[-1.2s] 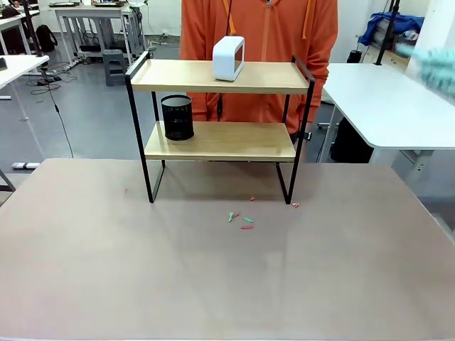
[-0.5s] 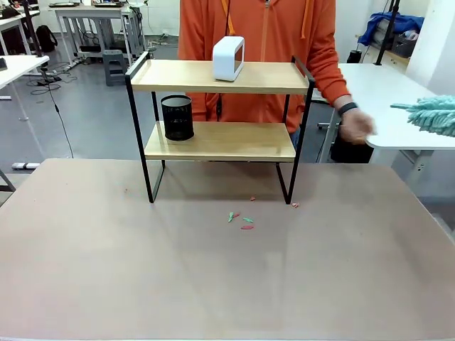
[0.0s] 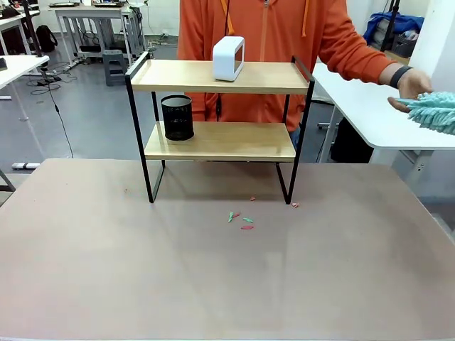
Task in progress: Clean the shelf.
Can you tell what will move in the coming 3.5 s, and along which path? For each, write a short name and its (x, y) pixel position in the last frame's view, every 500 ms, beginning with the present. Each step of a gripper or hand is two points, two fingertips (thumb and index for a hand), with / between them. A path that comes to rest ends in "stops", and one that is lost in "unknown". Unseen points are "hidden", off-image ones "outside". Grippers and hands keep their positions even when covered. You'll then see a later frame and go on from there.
teal microfiber duster: (439, 112) (437, 112) (425, 109) (413, 107) (348, 66) (284, 26) (281, 31) (279, 30)
human hand with black wristband: (430, 94)/(417, 111) (421, 97)/(410, 110) (401, 100)/(390, 113) (380, 104)/(370, 115) outside outside outside outside
robot's left gripper: outside/(2, 59) outside/(2, 59) outside/(2, 59) outside/(3, 59) (47, 78)/(72, 125) (78, 112)/(91, 152) (74, 108)/(89, 149) (74, 108)/(89, 149)
robot's right gripper: outside outside outside outside (387, 129)/(391, 77) (326, 134)/(327, 79) (336, 128)/(340, 74) (336, 128)/(339, 74)

